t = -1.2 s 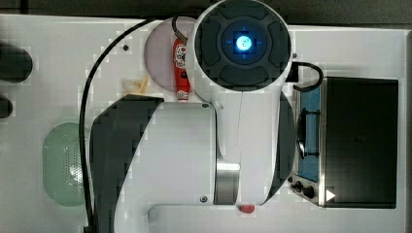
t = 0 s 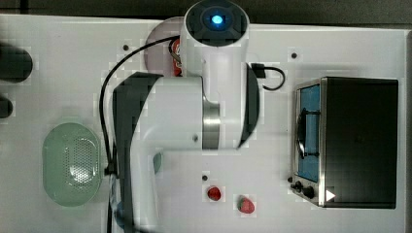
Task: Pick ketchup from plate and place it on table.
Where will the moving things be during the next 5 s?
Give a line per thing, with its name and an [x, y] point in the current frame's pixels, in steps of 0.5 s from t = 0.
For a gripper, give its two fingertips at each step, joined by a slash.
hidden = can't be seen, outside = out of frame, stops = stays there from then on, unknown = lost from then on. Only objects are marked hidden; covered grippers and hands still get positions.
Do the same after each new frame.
red ketchup bottle: [182, 67] hidden hidden hidden [179, 59] [177, 54] [177, 50] hidden [214, 59] [233, 66] [243, 78]
robot gripper: [196, 52]/[230, 47] [185, 53]/[214, 46] [179, 56]/[203, 47] [177, 60]/[198, 51] [174, 63]/[192, 55] [174, 59]/[189, 53] [176, 49]/[192, 42] [193, 50]/[210, 43] [218, 64]/[237, 55] [224, 110]/[243, 104] [224, 122]/[246, 117]

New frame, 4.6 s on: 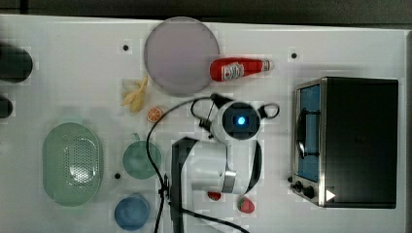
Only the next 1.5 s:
red ketchup bottle: [239, 68] [245, 82] [250, 95] [254, 102]

